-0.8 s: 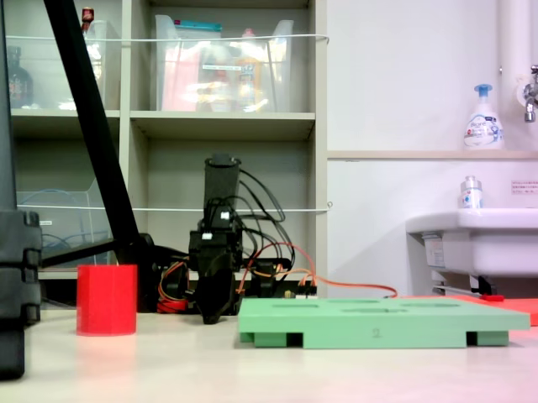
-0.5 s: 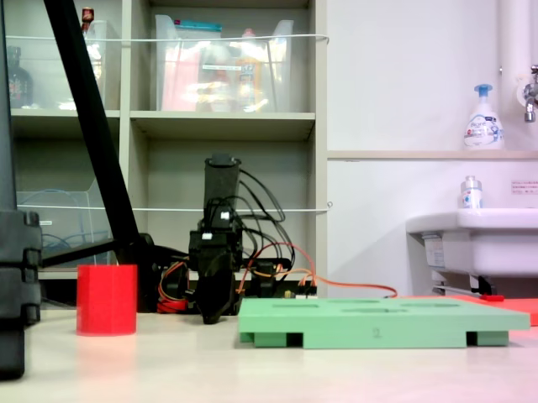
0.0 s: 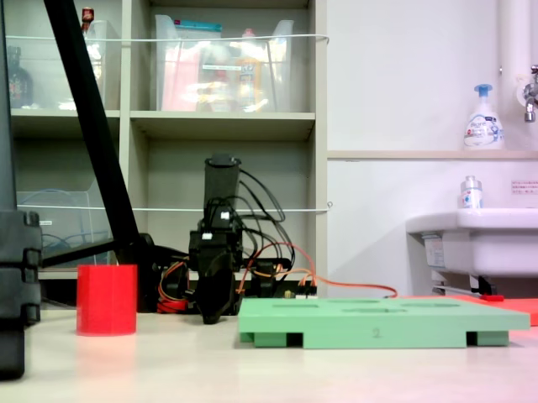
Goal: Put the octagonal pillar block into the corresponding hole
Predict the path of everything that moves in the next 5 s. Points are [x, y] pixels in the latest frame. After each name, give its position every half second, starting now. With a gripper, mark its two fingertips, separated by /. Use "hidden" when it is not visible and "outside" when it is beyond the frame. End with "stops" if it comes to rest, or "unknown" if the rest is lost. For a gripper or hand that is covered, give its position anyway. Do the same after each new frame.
red octagonal pillar block: [107, 300] [107, 300] [107, 300] [107, 300] [107, 300] [107, 300] [107, 300] [111, 298] [119, 294] [157, 260] [264, 215]
black robot gripper: [208, 322]/[213, 322] [185, 279]/[205, 280] [162, 235]/[198, 238] [134, 223]/[186, 236] [102, 233]/[172, 261] [71, 243]/[157, 286] [47, 258]/[149, 306] [63, 274]/[148, 302] [87, 277]/[156, 291] [130, 244]/[195, 255] [236, 206]/[299, 208]

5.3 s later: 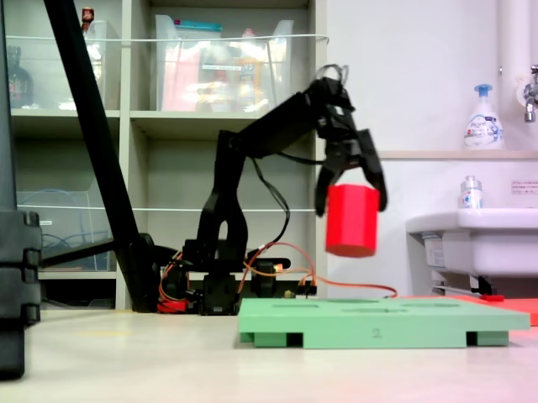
red octagonal pillar block: [352, 221] [382, 247] [396, 257] [414, 264] [428, 273] [429, 282] [429, 289] [429, 295] stops
black robot gripper: [320, 216]/[382, 211] [348, 242]/[414, 236] [361, 254]/[428, 245] [378, 262]/[444, 250] [391, 274]/[456, 260] [384, 264]/[454, 254] [362, 225]/[441, 223] [339, 186]/[428, 192] [310, 187]/[391, 195] [270, 247]/[317, 251] [230, 306]/[243, 307]

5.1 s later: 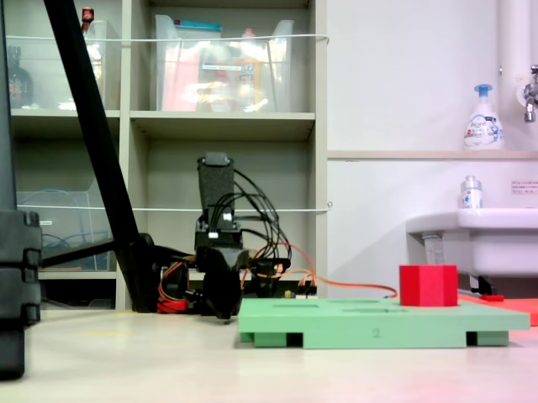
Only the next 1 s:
black robot gripper: [222, 318]/[228, 318] [212, 321]/[218, 321] [207, 323]/[212, 323]

